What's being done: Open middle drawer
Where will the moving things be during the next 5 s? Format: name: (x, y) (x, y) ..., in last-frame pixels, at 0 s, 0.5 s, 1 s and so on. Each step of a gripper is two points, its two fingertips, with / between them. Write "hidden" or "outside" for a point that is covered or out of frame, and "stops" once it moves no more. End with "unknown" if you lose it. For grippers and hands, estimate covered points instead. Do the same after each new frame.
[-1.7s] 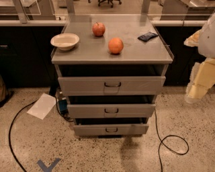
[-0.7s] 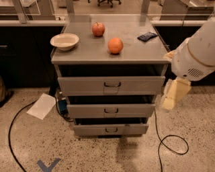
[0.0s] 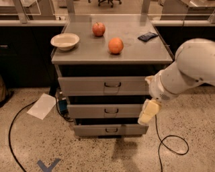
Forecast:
robot gripper: (145, 79)/(141, 123) (144, 84)/(138, 126) (143, 90)/(136, 129) (137, 95)/(130, 130) (136, 100)/(127, 131) (135, 104)/(125, 133) (135, 105)/(125, 133) (133, 104)/(123, 130) (128, 101)/(121, 125) (128, 101)/(121, 125) (128, 104)/(121, 127)

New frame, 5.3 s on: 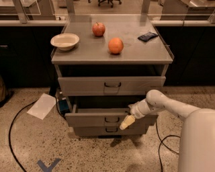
gray drawer with black handle: (112, 113) (112, 114) (112, 115) (112, 116) (112, 118) (112, 119) (112, 120) (112, 121) (112, 123) stops
robot gripper: (128, 106)/(121, 129) (127, 109)/(120, 132) (126, 111)/(120, 135) (125, 114)/(119, 138) (124, 117)/(119, 143) (123, 121)/(118, 147) (123, 122)/(118, 149) (121, 126)/(119, 154) (119, 130)/(119, 159) (120, 133)/(119, 164) (119, 133)/(119, 164)

